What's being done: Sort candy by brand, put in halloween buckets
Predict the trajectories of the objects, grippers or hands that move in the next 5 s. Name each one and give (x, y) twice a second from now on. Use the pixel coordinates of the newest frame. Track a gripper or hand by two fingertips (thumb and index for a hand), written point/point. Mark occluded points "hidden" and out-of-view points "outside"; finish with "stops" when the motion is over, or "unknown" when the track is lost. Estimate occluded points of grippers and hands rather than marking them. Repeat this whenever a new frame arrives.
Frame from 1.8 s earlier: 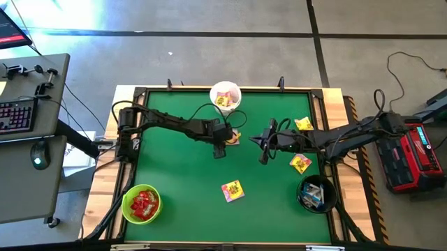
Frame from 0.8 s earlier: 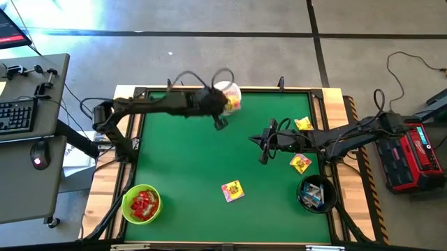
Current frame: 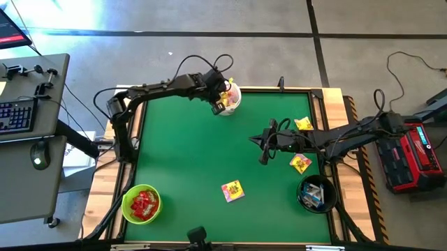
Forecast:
yellow and pink candy packet: (304, 125) (304, 125) (304, 125) (304, 125) (304, 125) (301, 125) (283, 124) (264, 123) (240, 108) (231, 98) (231, 98)
robot's left gripper: (218, 97)/(218, 97) (220, 95)/(222, 100) (223, 99)/(226, 104) (217, 109)/(219, 115) (214, 127)/(216, 133) (213, 136)/(214, 142) (212, 136)/(213, 143) (212, 139)/(213, 145) stops
robot's right gripper: (249, 139)/(249, 139) (250, 138)/(250, 138) (261, 127)/(261, 127) (284, 114)/(284, 113) (297, 113)/(302, 111) (295, 121)/(301, 119) (298, 123)/(299, 123) (273, 118)/(273, 118) (238, 94)/(238, 94) (228, 87)/(228, 87) (223, 91)/(227, 86)

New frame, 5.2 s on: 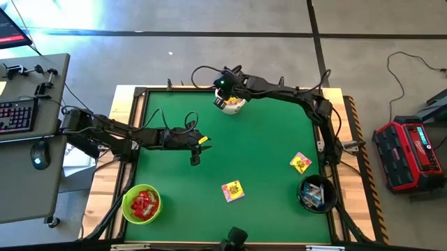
yellow and pink candy packet: (233, 190) (233, 190) (233, 190) (233, 190) (233, 191) (234, 189) (235, 162) (234, 117) (232, 97) stops
robot's left gripper: (211, 140)/(212, 146) (210, 141)/(211, 147) (212, 152)/(212, 157) (224, 171)/(223, 178) (225, 185)/(223, 194) (225, 187)/(225, 188) (226, 168)/(226, 168) (224, 118)/(224, 118) (219, 95)/(219, 95) (217, 97)/(219, 99) (224, 102)/(226, 107)
robot's right gripper: (221, 90)/(224, 86) (220, 96)/(220, 96) (242, 118)/(242, 118) (255, 139)/(255, 139) (257, 142)/(257, 142) (257, 143)/(257, 143) (257, 143)/(257, 143) (256, 142)/(256, 142) (256, 142)/(256, 142) (255, 143)/(256, 142) (267, 155)/(270, 147)

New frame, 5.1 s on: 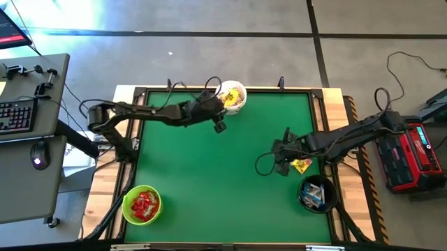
yellow and pink candy packet: (300, 162) (300, 162) (301, 162) (303, 162) hidden (233, 101) stops
robot's left gripper: (225, 104)/(227, 109) (220, 118)/(222, 124) (212, 130)/(213, 136) (198, 133)/(199, 139) (189, 131)/(190, 136) (189, 131)/(189, 135) (188, 131)/(189, 135) (188, 130)/(189, 134) (188, 130)/(189, 134) (187, 129)/(188, 133) (185, 127)/(186, 131)
robot's right gripper: (273, 159)/(276, 151) (291, 168)/(294, 161) (294, 166)/(296, 160) (295, 164)/(295, 163) (255, 140)/(255, 140) (233, 98)/(233, 98) (228, 92)/(228, 92) (224, 96)/(227, 90) (220, 96)/(220, 95) (232, 110)/(232, 110) (258, 121)/(258, 121)

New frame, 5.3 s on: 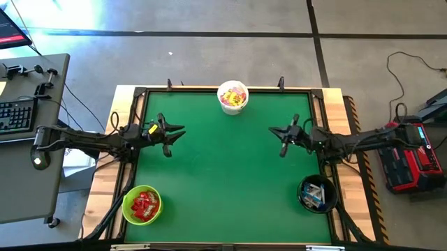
gloved hand: outside outside outside outside outside outside outside outside outside (34, 228)/(27, 208) (37, 210)/(32, 191)
robot's left gripper: (185, 128)/(186, 132) (182, 125)/(183, 129) (176, 124)/(177, 128) stops
robot's right gripper: (268, 128)/(268, 128) (276, 130)/(276, 130) (281, 131)/(281, 131) (283, 130)/(283, 130) (284, 126)/(284, 126) (290, 113)/(290, 113) (295, 108)/(295, 108) stops

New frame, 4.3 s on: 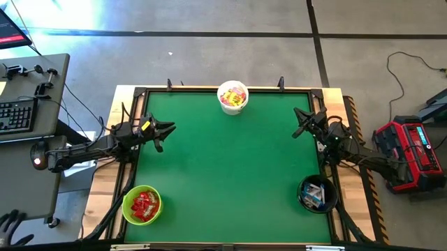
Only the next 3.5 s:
gloved hand: (33, 236)/(24, 214) (36, 217)/(30, 198) (39, 196)/(36, 177) (46, 170)/(42, 146) stops

